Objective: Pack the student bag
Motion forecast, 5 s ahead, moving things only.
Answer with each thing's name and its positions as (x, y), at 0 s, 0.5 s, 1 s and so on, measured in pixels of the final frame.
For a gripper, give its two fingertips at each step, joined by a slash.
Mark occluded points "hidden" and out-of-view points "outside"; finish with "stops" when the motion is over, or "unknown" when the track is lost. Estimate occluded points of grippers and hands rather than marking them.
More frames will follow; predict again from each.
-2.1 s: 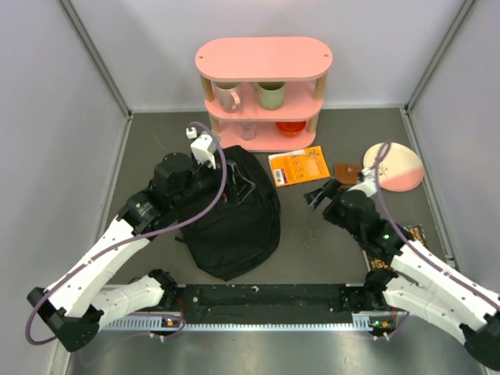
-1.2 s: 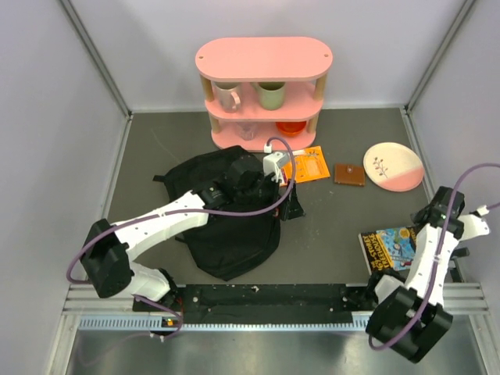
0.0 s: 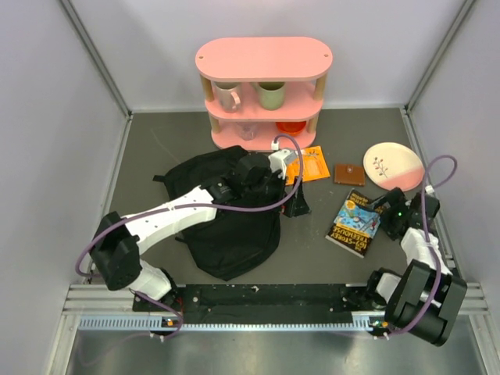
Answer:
black and blue Treehouse book: (356, 223) (335, 222) (331, 224) stops
robot's left gripper: (291, 202)/(310, 211) (300, 210)/(320, 217) (304, 221)/(324, 226) (309, 222)/(325, 226) (313, 224)/(318, 225) (317, 222)/(326, 223) (322, 222)/(325, 222) (315, 225)/(324, 226) (313, 225)/(327, 226) (304, 225)/(322, 227) (314, 230)/(320, 230)
robot's right gripper: (366, 205)/(379, 225) (342, 205)/(355, 221) (338, 210)/(352, 225) stops

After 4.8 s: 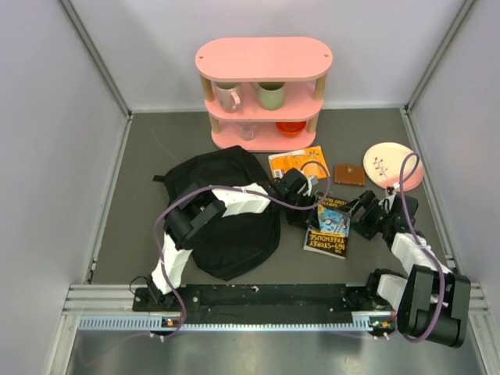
black and blue Treehouse book: (330, 226) (330, 224) (328, 212) (328, 202) (332, 203) (325, 205) (317, 207) (298, 202) (255, 188) stops
robot's left gripper: (310, 229)/(320, 229) (320, 228)/(321, 229) (317, 213)/(318, 213) (316, 211)/(317, 211) (312, 206)/(321, 211) (293, 184)/(310, 191) (304, 178)/(314, 184) (299, 183)/(301, 184) (236, 173)/(238, 172) stops
robot's right gripper: (336, 210)/(348, 225) (336, 210)/(348, 224) (335, 213)/(348, 228) (331, 203)/(338, 212) (334, 200)/(335, 200) (334, 199)/(334, 199) (318, 202)/(318, 202) (313, 194)/(315, 195) (313, 196)/(319, 206) (284, 201)/(290, 210) (269, 199)/(269, 200)

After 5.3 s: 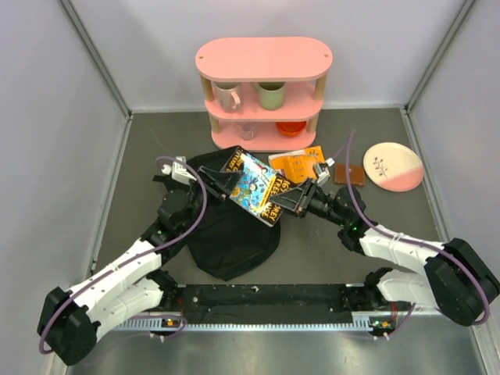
black and blue Treehouse book: (255, 186) (258, 191) (260, 196) (261, 201) (264, 195) (265, 195) (273, 195) (330, 197) (336, 203) (334, 205) (322, 206)
robot's left gripper: (234, 178)/(242, 172) (236, 191)/(252, 190) (244, 191)/(251, 194) (247, 197)/(252, 198) (247, 187)/(250, 186) (247, 189)/(250, 187) (236, 190)/(248, 187) (221, 215)/(245, 222) (237, 235)/(257, 250) (242, 241)/(257, 255) (252, 249)/(253, 250)
robot's right gripper: (269, 199)/(269, 199) (271, 206)/(271, 207) (276, 204)/(276, 204) (281, 202)/(288, 205) (283, 204)/(289, 210) (275, 201)/(277, 203) (283, 201)/(284, 202) (337, 205)/(338, 206) (339, 210)/(341, 212) (337, 212)/(339, 213) (331, 212)/(333, 214)

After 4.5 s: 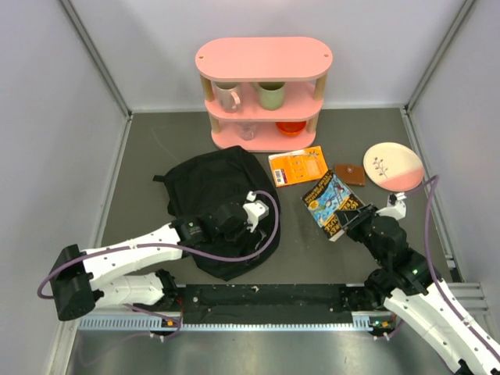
black and blue Treehouse book: (334, 205) (321, 206) (308, 209) (316, 204) (311, 210) (293, 226) (279, 235) (268, 228) (246, 206) (226, 190) (225, 191)
robot's left gripper: (242, 241)/(257, 256) (252, 249)/(252, 249) (247, 235)/(247, 235) (240, 228)/(240, 228) (231, 196)/(231, 196) (230, 186)/(230, 186) (231, 185)/(231, 185) (234, 187)/(234, 187) (238, 192)/(238, 192) (234, 193)/(234, 193) (233, 192)/(233, 192)
robot's right gripper: (337, 212)/(339, 213) (329, 213)/(331, 213) (313, 214)/(314, 213) (317, 211)/(319, 210) (334, 208)/(335, 208) (310, 230)/(311, 231) (295, 237)/(296, 238) (282, 234)/(283, 235) (253, 215)/(254, 217) (236, 196)/(237, 198) (230, 201)/(242, 212)

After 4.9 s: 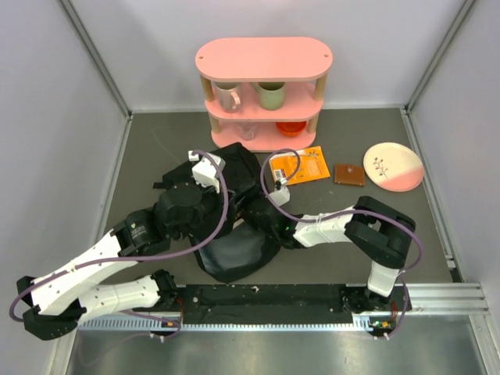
black and blue Treehouse book: (224, 191) (231, 189) (234, 187) hidden hidden hidden hidden hidden hidden hidden hidden
robot's left gripper: (233, 192)/(233, 192) (233, 192)/(233, 192) (234, 196)/(234, 196) (234, 197)/(234, 197) (231, 196)/(231, 196) (223, 196)/(239, 201) (232, 171)/(259, 183) (266, 152)/(289, 154) (279, 160)/(300, 158) (267, 167)/(289, 163) (270, 171)/(291, 168)
robot's right gripper: (229, 200)/(242, 211) (240, 216)/(246, 219) (242, 215)/(243, 216) (231, 206)/(234, 208) (231, 212)/(244, 219) (267, 210)/(283, 214) (330, 174)/(349, 186) (316, 156)/(334, 167) (311, 149)/(327, 159) (309, 155)/(325, 164) (307, 152)/(323, 161)

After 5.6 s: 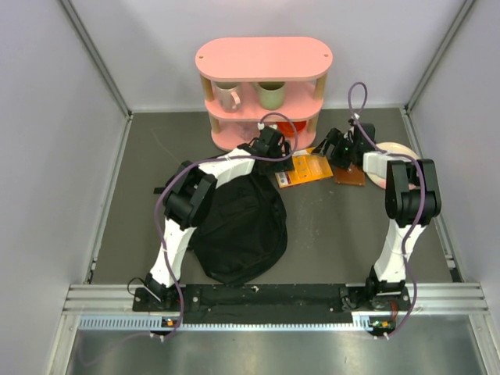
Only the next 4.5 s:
orange paperback book: (302, 167) (301, 166) (301, 166) (299, 167) (297, 160) (294, 166) (286, 187) (279, 208) (276, 208) (273, 204)
robot's left gripper: (274, 172)/(292, 169) (275, 173)/(287, 171) (275, 173)/(282, 172) (276, 174)/(282, 173) (267, 166)/(289, 164) (248, 175)/(271, 174) (229, 183)/(250, 180) (233, 220)/(253, 216) (252, 218)/(268, 213) (260, 208)/(262, 208)
robot's right gripper: (312, 153)/(326, 161) (316, 157)/(323, 161) (315, 155)/(320, 158) (320, 164)/(320, 164) (318, 156)/(318, 156) (323, 148)/(323, 148) (303, 186)/(303, 186) (304, 212)/(304, 212) (304, 215)/(304, 215) (302, 210)/(314, 218)

